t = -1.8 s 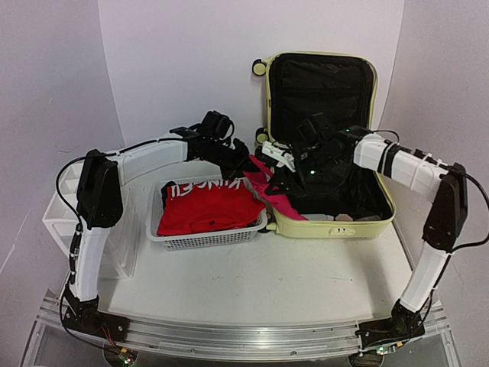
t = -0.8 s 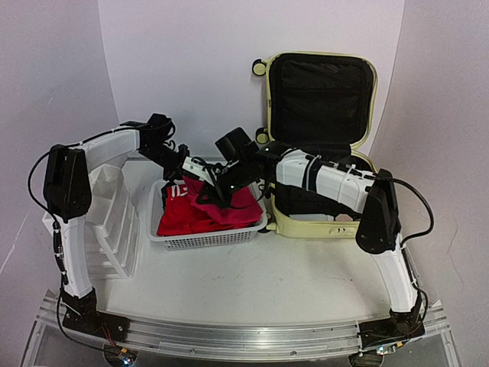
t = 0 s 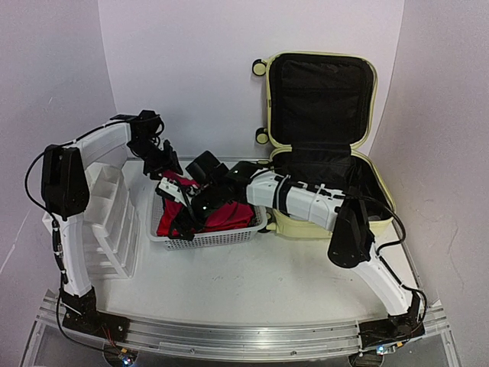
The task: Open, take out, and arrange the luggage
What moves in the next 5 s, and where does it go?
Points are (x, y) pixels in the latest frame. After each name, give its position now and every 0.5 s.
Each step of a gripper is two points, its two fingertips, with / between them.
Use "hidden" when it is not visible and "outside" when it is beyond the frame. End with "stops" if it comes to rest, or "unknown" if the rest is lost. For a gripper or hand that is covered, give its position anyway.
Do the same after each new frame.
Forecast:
robot's left gripper: (170, 180)/(182, 174) (162, 166)/(182, 164) (184, 206)/(192, 204) (170, 236)/(179, 236) (169, 239)/(178, 239) stops
robot's right gripper: (171, 235)/(184, 214) (231, 166)/(254, 160) (222, 206)/(230, 204) (227, 213)/(240, 212) (235, 170)/(244, 171) (228, 186)/(234, 187) (227, 181)/(240, 182) (214, 183)/(226, 187) (211, 195)/(218, 199) (202, 176)/(206, 182) (213, 177)/(222, 183)

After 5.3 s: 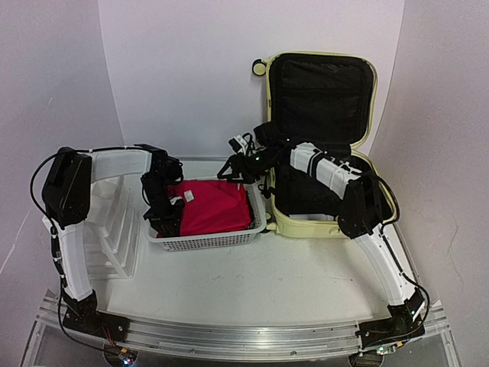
robot's left gripper: (170, 240)/(178, 240) (171, 240)/(178, 240) (171, 240)/(178, 240) (170, 240)/(178, 240) (169, 216)/(189, 212) (182, 187)/(205, 177) (170, 210)/(183, 209) (170, 219)/(181, 218) (170, 222)/(181, 221) (170, 220)/(180, 219) (171, 212)/(182, 210)
robot's right gripper: (218, 179)/(228, 182) (218, 195)/(219, 195) (214, 210)/(216, 209) (203, 232)/(213, 226) (208, 212)/(220, 213) (207, 211)/(216, 211) (209, 208)/(217, 209) (206, 189)/(218, 188) (202, 207)/(211, 203) (215, 194)/(216, 194) (224, 183)/(235, 180)

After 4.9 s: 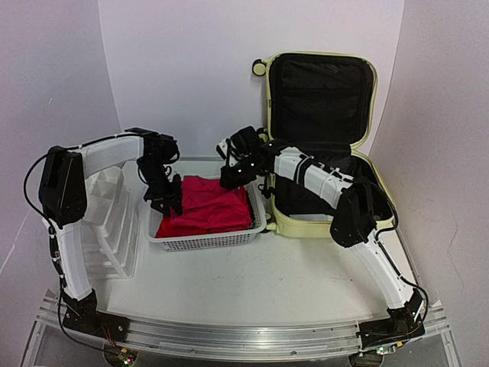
robot's left gripper: (170, 216)/(181, 214) (167, 196)/(182, 192) (169, 195)/(184, 189) (169, 212)/(182, 208) (168, 208)/(180, 204) (165, 205)/(178, 202) (166, 197)/(179, 193) (174, 212)/(191, 208) (159, 237)/(174, 237) (173, 198)/(188, 196) (169, 225)/(186, 224)
robot's right gripper: (222, 185)/(228, 183) (225, 188)/(236, 184) (203, 183)/(208, 181) (199, 200)/(203, 199) (201, 199)/(201, 199) (208, 180)/(208, 180) (223, 169)/(223, 169) (231, 172)/(231, 172) (231, 181)/(242, 175) (219, 173)/(228, 172) (234, 192)/(240, 191)

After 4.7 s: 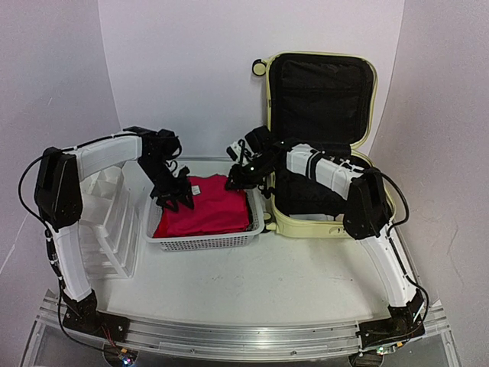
magenta shirt: (205, 205) (205, 205) (204, 205) (204, 206) (204, 207) (199, 197) (186, 167) (172, 160) (162, 158) stops
white perforated basket: (203, 215) (203, 215) (203, 215) (203, 215) (203, 216) (198, 205) (184, 177) (170, 170) (160, 167) stops
clear plastic drawer: (97, 216) (97, 216) (97, 216) (97, 216) (97, 216) (97, 216) (97, 216) (97, 216) (97, 216) (98, 216) (106, 213)
robot's left gripper: (178, 211)/(193, 208) (175, 202)/(195, 201) (219, 222)/(223, 234) (220, 223)/(221, 236) (226, 220)/(230, 236) (222, 235)/(222, 238) (200, 193)/(200, 196) (171, 172)/(172, 188) (145, 136)/(167, 142) (111, 193)/(128, 194) (120, 200)/(127, 200)
robot's right gripper: (227, 188)/(232, 187) (234, 198)/(253, 191) (303, 193)/(327, 177) (317, 219)/(341, 202) (315, 223)/(339, 205) (315, 223)/(339, 206) (309, 224)/(333, 207) (302, 225)/(326, 209) (301, 229)/(325, 215) (296, 227)/(322, 218) (279, 226)/(304, 222)

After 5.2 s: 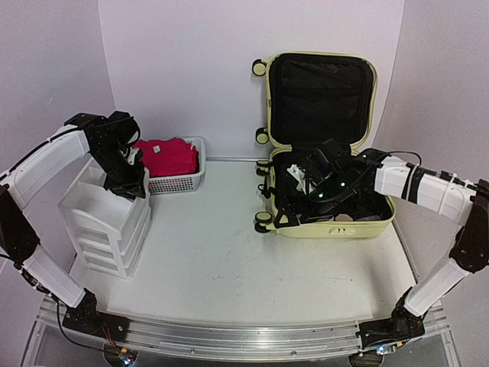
white drawer organizer: (107, 216) (134, 209) (149, 203) (156, 201) (161, 203) (170, 206) stops
clear plastic drawer: (110, 212) (137, 204) (152, 199) (159, 196) (166, 198) (187, 200) (187, 200) (187, 200) (189, 200) stops
robot's left gripper: (139, 199)/(145, 198) (171, 187)/(181, 184) (172, 160)/(189, 150) (108, 179)/(111, 176) (136, 192)/(136, 191) (158, 199)/(158, 198) (136, 202)/(137, 200) (158, 210)/(158, 210) (142, 216)/(142, 216) (158, 229)/(158, 229) (167, 228)/(167, 227)
robot's right gripper: (276, 225)/(300, 221) (274, 223)/(299, 221) (266, 223)/(292, 223) (262, 226)/(287, 225) (253, 229)/(278, 228) (251, 229)/(276, 228) (251, 229)/(276, 228) (251, 229)/(276, 228) (250, 229)/(275, 228) (250, 229)/(275, 228) (244, 231)/(269, 231)

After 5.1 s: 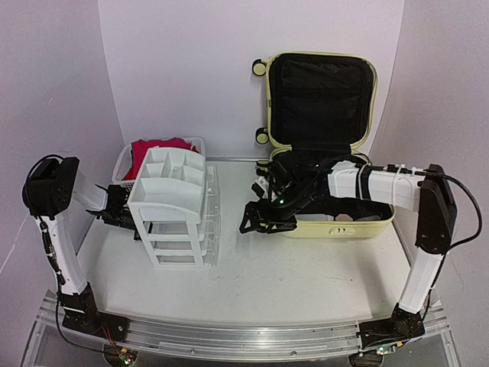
clear plastic drawer: (193, 200) (193, 200) (196, 199) (210, 199) (216, 198) stops
robot's left gripper: (167, 228)/(167, 227) (142, 230)/(149, 221) (113, 199)/(127, 189) (135, 163)/(150, 155) (137, 180)/(151, 178) (130, 174)/(143, 174) (118, 157)/(144, 153) (108, 156)/(131, 140) (100, 167)/(121, 148) stops
robot's right gripper: (241, 231)/(267, 232) (227, 193)/(255, 198) (215, 203)/(246, 199) (236, 202)/(267, 190) (237, 201)/(268, 187) (240, 204)/(270, 189) (265, 179)/(291, 163) (301, 194)/(321, 180) (318, 212)/(326, 202) (314, 220)/(316, 209) (309, 222)/(309, 211)

